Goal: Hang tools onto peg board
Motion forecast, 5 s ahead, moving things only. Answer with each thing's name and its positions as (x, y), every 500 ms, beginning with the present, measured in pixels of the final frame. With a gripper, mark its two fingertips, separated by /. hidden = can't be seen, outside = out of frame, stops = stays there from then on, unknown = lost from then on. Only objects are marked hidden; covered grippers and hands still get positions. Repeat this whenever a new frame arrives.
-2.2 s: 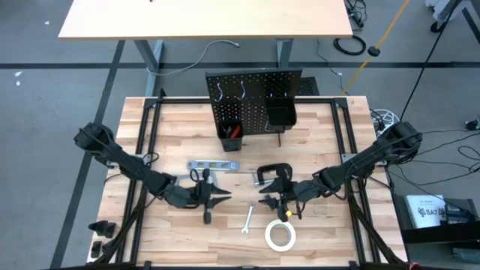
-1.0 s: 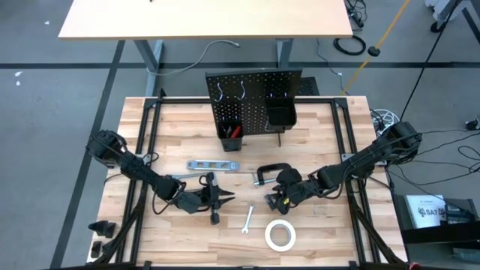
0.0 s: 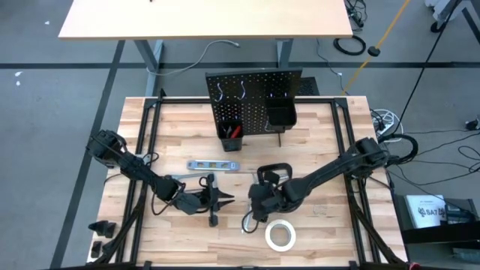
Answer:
silver wrench: (247, 219) (247, 219) (247, 219) (247, 219) (247, 218) (246, 214) (245, 208) (249, 207) (252, 205) stops
robot's right gripper: (254, 200)/(256, 192) (251, 218)/(248, 210) (249, 221)/(245, 214) (250, 220)/(245, 214) (249, 218)/(245, 210) (246, 212)/(246, 205) (254, 207)/(255, 200) (260, 206)/(260, 200) (261, 203)/(261, 203) stops

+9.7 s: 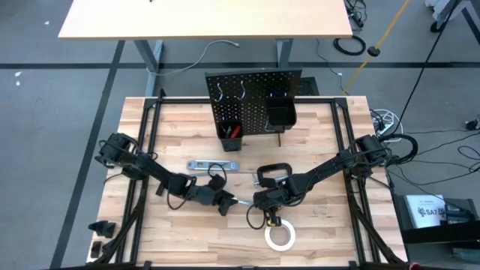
robot's left gripper: (234, 196)/(238, 201) (231, 198)/(234, 201) (230, 206)/(234, 210) (226, 197)/(227, 206) (232, 194)/(232, 203) (239, 195)/(238, 204) (239, 199)/(238, 207) (237, 202)/(237, 203) (239, 203)/(239, 204) (239, 202)/(239, 203) (239, 195)/(239, 196)
robot's right gripper: (264, 208)/(264, 208) (264, 208)/(264, 208) (264, 208)/(264, 208) (264, 208)/(264, 208) (263, 208)/(263, 208) (261, 209)/(261, 209) (261, 209)/(261, 209) (261, 209)/(261, 209) (261, 210)/(261, 210) (262, 211)/(262, 207) (268, 202)/(268, 199)

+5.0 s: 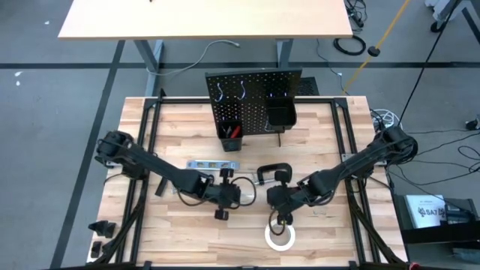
silver wrench: (242, 197) (240, 194) (233, 173) (225, 147) (215, 128) hidden hidden hidden hidden hidden hidden
robot's left gripper: (238, 194)/(238, 195) (232, 189)/(232, 191) (225, 171)/(226, 172) (217, 145)/(217, 146) (206, 124)/(206, 125) (210, 119)/(209, 120) (214, 121)/(213, 121) (221, 120)/(219, 121) (219, 120)/(216, 121) (221, 114)/(213, 118) (208, 107)/(208, 116)
robot's right gripper: (268, 201)/(268, 198) (261, 200)/(261, 197) (258, 203)/(258, 200) (259, 203)/(259, 200) stops

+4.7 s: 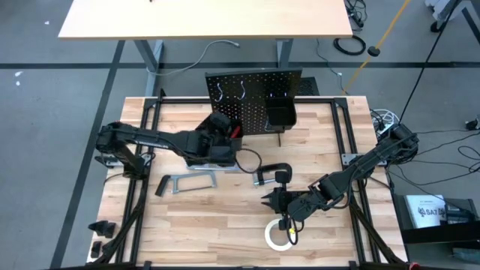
robot's left gripper: (217, 109)/(211, 114) (212, 123)/(215, 134) (232, 174)/(231, 187) (226, 190)/(225, 202) (223, 182)/(224, 194) (223, 182)/(224, 194) (223, 187)/(223, 198) stops
robot's right gripper: (262, 202)/(262, 198) (261, 201)/(261, 197) (265, 202)/(265, 198) (266, 201)/(266, 197) (264, 197)/(265, 194) (257, 199)/(258, 195) (256, 203)/(258, 193) (256, 206)/(260, 197) (267, 199)/(274, 193) (268, 202)/(275, 197) (272, 200)/(276, 197)

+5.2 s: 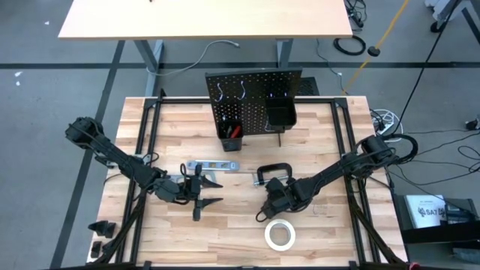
small black tool: hidden (259, 191) (239, 211) (242, 203) (251, 183) (269, 141) (278, 110) (279, 105) (277, 108) (275, 113) (274, 117)
robot's left gripper: (223, 187)/(223, 199) (223, 187)/(223, 198) (228, 189)/(229, 200) (231, 192)/(231, 203) (231, 179)/(231, 191) stops
robot's right gripper: (272, 199)/(275, 196) (257, 198)/(259, 195) (238, 213)/(239, 207) (242, 206)/(243, 200) (249, 187)/(251, 182) (266, 144)/(269, 139) (276, 109)/(280, 105) (276, 108)/(280, 105) (274, 110)/(279, 106) (274, 111)/(280, 106) (272, 113)/(281, 106)

